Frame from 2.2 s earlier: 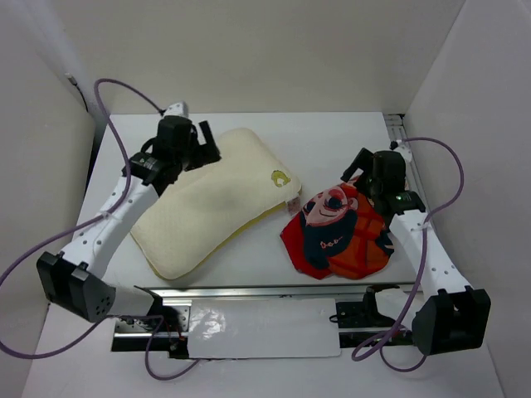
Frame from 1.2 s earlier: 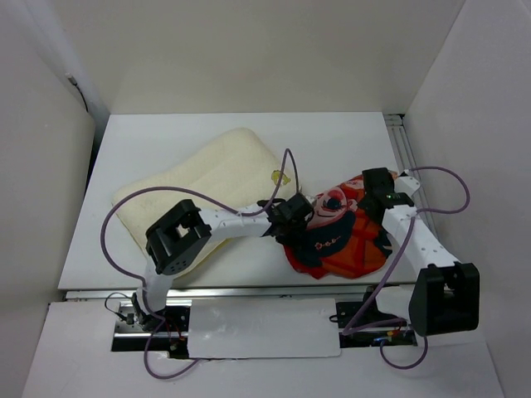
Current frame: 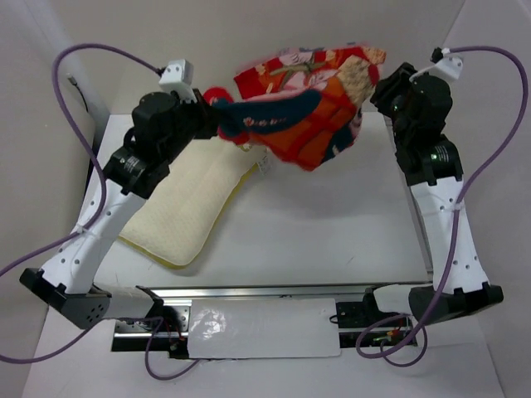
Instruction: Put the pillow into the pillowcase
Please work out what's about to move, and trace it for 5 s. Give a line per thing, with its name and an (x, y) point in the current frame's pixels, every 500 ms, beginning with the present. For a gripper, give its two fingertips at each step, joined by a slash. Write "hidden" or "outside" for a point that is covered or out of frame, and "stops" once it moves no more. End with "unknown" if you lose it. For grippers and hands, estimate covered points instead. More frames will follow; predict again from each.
red and pink printed pillowcase: (299, 104) (279, 155) (267, 184) (268, 185) (268, 184) (271, 169) (274, 140) (269, 116) (225, 167) (209, 197) (212, 199)
robot's left gripper: (223, 115)/(223, 115) (180, 191)/(209, 183) (184, 172)/(209, 163) (224, 121)/(247, 117) (234, 131)/(234, 131) (224, 113)/(224, 113) (201, 89)/(201, 89) (103, 57)/(103, 57) (154, 35)/(154, 35) (244, 108)/(259, 112) (150, 177)/(177, 161)
robot's right gripper: (379, 82)/(391, 88) (348, 160)/(374, 171) (350, 171)/(375, 181) (347, 155)/(368, 165) (327, 138)/(348, 144) (324, 159)/(326, 159) (359, 99)/(359, 99) outside (433, 53)/(433, 53) (309, 135)/(324, 132) (270, 153)/(293, 144)

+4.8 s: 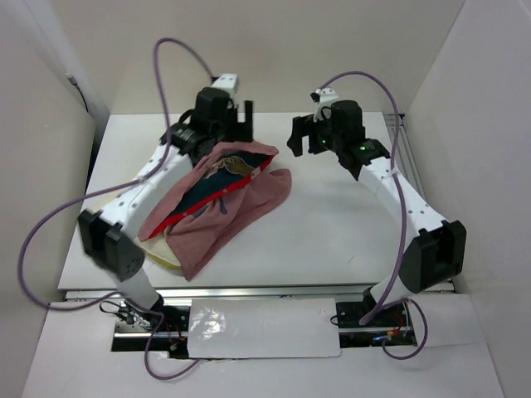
cream pillow: (183, 192) (183, 192) (183, 192) (183, 192) (183, 192) (186, 186) (189, 181) stops
red and pink printed pillowcase: (212, 199) (212, 199) (212, 199) (213, 198) (219, 191) (224, 185) (227, 182) (227, 182) (247, 169) (280, 149) (278, 169)
robot's left gripper: (222, 126)/(251, 128) (139, 237)/(161, 215) (142, 248)/(157, 229) (140, 225)/(140, 225) (138, 230)/(156, 206) (164, 232)/(178, 216) (175, 216)/(186, 206) (181, 218)/(181, 218) (160, 141)/(160, 141) (94, 65)/(94, 65) (98, 19)/(98, 19)
robot's right gripper: (289, 142)/(313, 135) (254, 167)/(273, 152) (257, 161)/(272, 147) (264, 152)/(264, 152) (280, 121)/(280, 121) (299, 126)/(299, 126) (297, 127)/(297, 127) (300, 127)/(300, 127) (338, 102)/(338, 102) (483, 44)/(483, 44) (528, 27)/(528, 27)

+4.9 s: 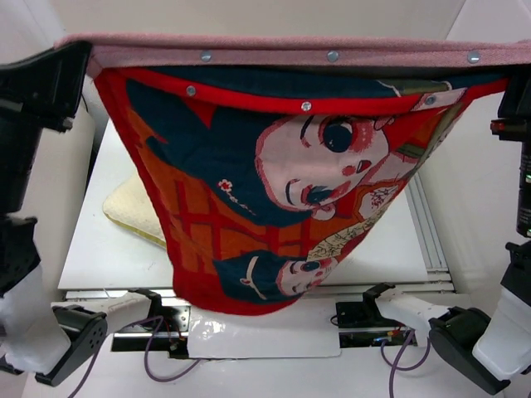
red and pink printed pillowcase: (278, 162) (280, 200) (323, 203) (324, 205) (337, 160) (339, 97) (296, 140) (277, 154) (260, 177) (246, 198) (245, 199)
robot's left gripper: (85, 32)/(85, 32) (256, 49)/(256, 49) (280, 108)/(280, 108) (278, 119)/(278, 119) (263, 71)/(263, 71) (206, 15)/(206, 15) (191, 126)/(191, 126) (183, 68)/(183, 68) (157, 78)/(157, 78) (109, 134)/(126, 114) (161, 166)/(183, 152)
robot's right gripper: (529, 31)/(529, 31) (396, 81)/(396, 81) (421, 134)/(421, 134) (410, 139)/(410, 139) (442, 67)/(442, 67) (493, 27)/(493, 27) (355, 128)/(355, 128) (299, 149)/(299, 149) (193, 240)/(193, 240) (190, 267)/(199, 242) (274, 148)/(299, 145)

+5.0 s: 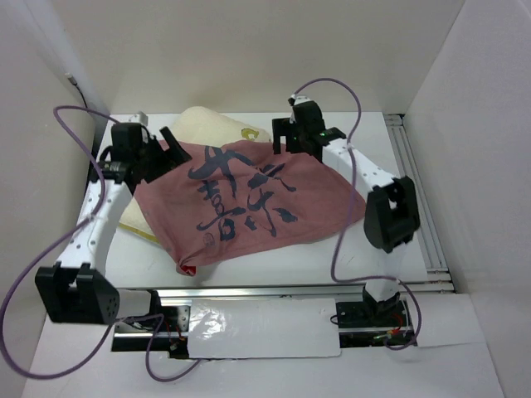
cream pillow: (190, 181) (190, 181) (190, 181) (189, 181) (169, 189) (153, 195) (150, 197) (157, 195) (153, 198) (141, 202) (137, 210)
red and pink printed pillowcase: (245, 199) (246, 200) (272, 199) (304, 199) (307, 202) (302, 206) (323, 211) (336, 213) stops
robot's left gripper: (165, 169)/(188, 156) (154, 181)/(176, 167) (143, 206)/(163, 187) (146, 208)/(160, 195) (135, 201)/(135, 201) (99, 196)/(115, 171) (152, 182)/(176, 168) (191, 178)/(216, 173) (203, 182)/(203, 182) (166, 185)/(166, 185) (166, 194)/(166, 194)
robot's right gripper: (274, 148)/(299, 146) (278, 165)/(290, 164) (343, 169)/(343, 169) (377, 159)/(385, 163) (282, 176)/(308, 174) (273, 203)/(297, 199) (326, 201)/(349, 210) (329, 195)/(354, 202) (261, 204)/(285, 194) (243, 224)/(261, 211) (252, 238)/(262, 230)

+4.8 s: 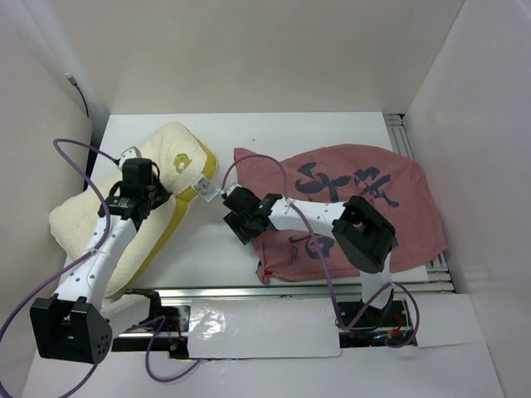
cream pillow: (135, 209) (141, 211) (165, 218) (175, 223) (183, 223) (194, 222) (206, 224) (207, 226) (208, 226) (211, 228) (213, 230)
robot's left gripper: (164, 192)/(164, 192) (171, 198)/(171, 198) (199, 213)/(199, 213) (216, 238)/(216, 238) (228, 237)/(228, 237) (233, 227)/(233, 227) (237, 234)/(254, 226) (209, 197)/(232, 182) (238, 190)/(256, 184) (247, 187)/(247, 187) (252, 189)/(252, 189)
robot's right gripper: (245, 237)/(260, 224) (257, 232)/(260, 229) (271, 206)/(271, 206) (266, 204)/(266, 204) (253, 217)/(253, 217) (246, 217)/(246, 217) (252, 220)/(263, 217) (270, 192)/(288, 190) (267, 161)/(279, 161) (273, 166)/(273, 166) (258, 146)/(258, 146)

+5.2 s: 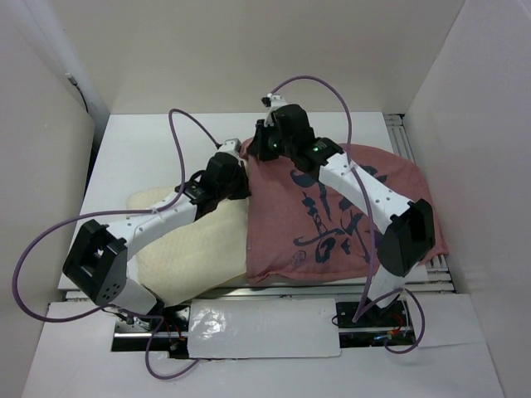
cream pillow: (214, 231) (223, 223) (227, 222) (230, 221) (235, 217) (238, 210) (241, 206) (241, 200) (238, 198) stops
red and pink printed pillowcase: (339, 211) (340, 208) (341, 210) (340, 212) (339, 206) (332, 187) (327, 174) (331, 188) stops
robot's left gripper: (252, 187)/(252, 187) (259, 174)/(259, 174) (230, 190)/(256, 184) (223, 219)/(243, 217) (239, 207)/(239, 207) (249, 196)/(249, 196) (253, 193)/(253, 193) (233, 184)/(254, 184) (214, 174)/(240, 171) (219, 151)/(243, 150) (239, 164)/(239, 164)
robot's right gripper: (248, 150)/(248, 150) (245, 156)/(245, 156) (259, 166)/(259, 166) (259, 175)/(259, 175) (251, 172)/(251, 172) (234, 159)/(234, 159) (224, 164)/(224, 164) (252, 165)/(273, 164) (277, 167)/(301, 165) (259, 126)/(280, 116) (264, 137)/(278, 128)

